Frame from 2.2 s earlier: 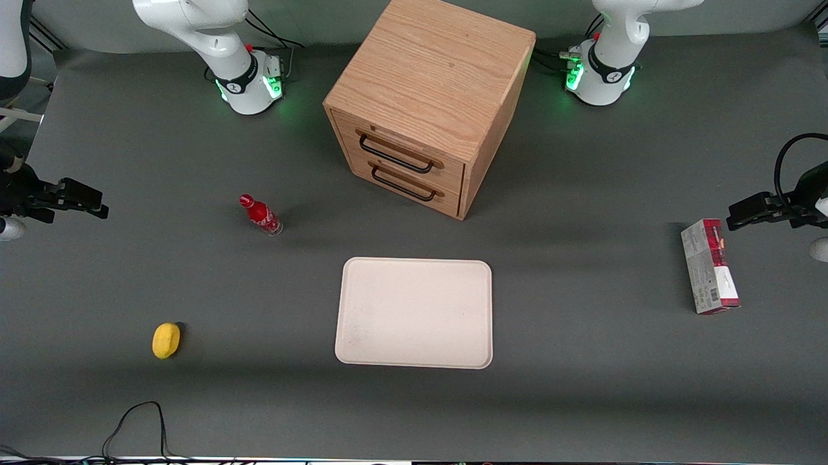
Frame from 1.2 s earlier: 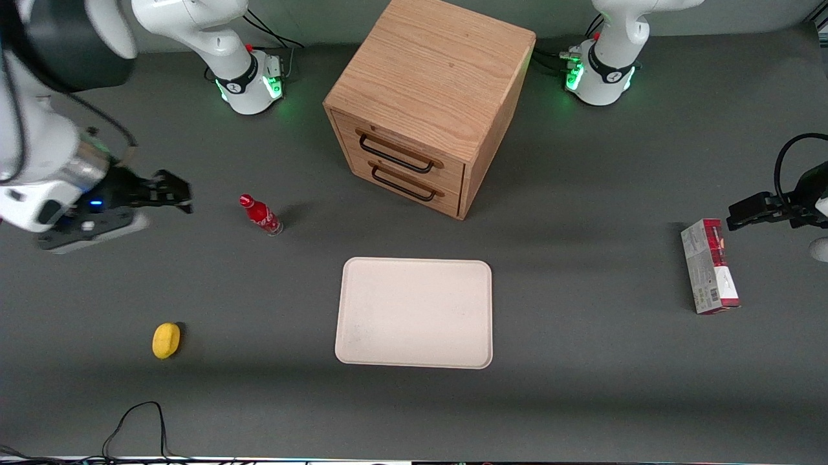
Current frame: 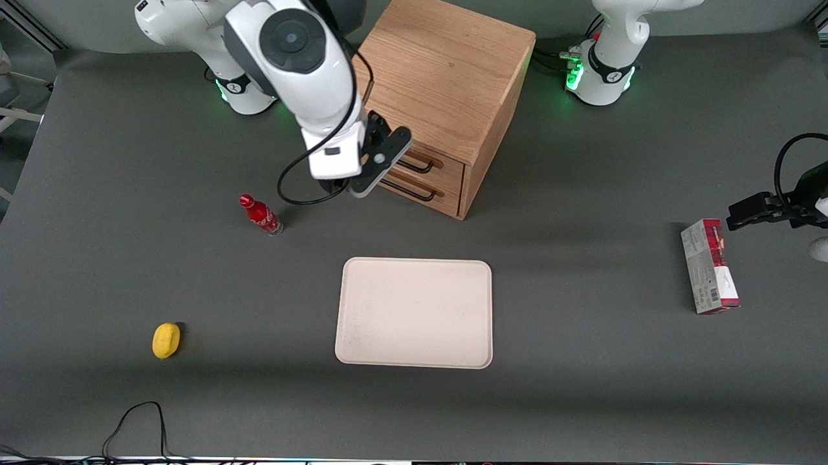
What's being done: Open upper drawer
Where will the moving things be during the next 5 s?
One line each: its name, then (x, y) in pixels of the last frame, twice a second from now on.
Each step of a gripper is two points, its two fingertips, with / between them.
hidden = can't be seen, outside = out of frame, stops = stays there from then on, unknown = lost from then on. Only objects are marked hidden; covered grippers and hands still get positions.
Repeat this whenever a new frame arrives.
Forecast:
upper wooden drawer with black handle: (424, 102) (424, 102) (424, 102) (424, 102) (424, 102) (424, 102) (424, 102) (424, 102) (414, 120) (403, 141) (396, 154)
gripper: (348, 187)/(379, 152) (366, 175)/(390, 138) (371, 170)/(391, 131) (371, 180)/(391, 142) (371, 189)/(390, 153) (374, 191)/(393, 156) (376, 195)/(394, 160) (377, 198)/(395, 163) (360, 221)/(382, 187) (348, 241)/(371, 207) (340, 256)/(364, 222)

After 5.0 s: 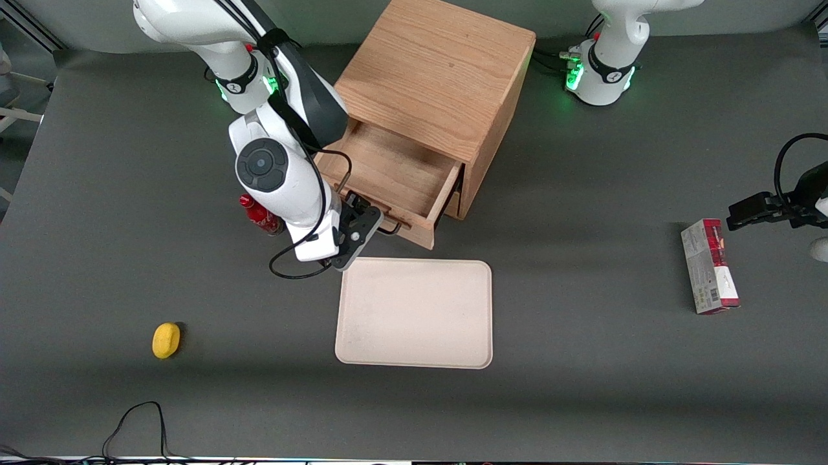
upper wooden drawer with black handle: (396, 154) (388, 168) (381, 182) (374, 194) stops
gripper: (340, 255)/(364, 222) (329, 271)/(355, 237) (315, 286)/(342, 254) (303, 298)/(332, 267) (301, 299)/(330, 267) (279, 299)/(315, 265) (196, 270)/(245, 246) (115, 253)/(168, 240) (68, 231)/(118, 226) (55, 226)/(104, 223) (56, 225)/(104, 223)

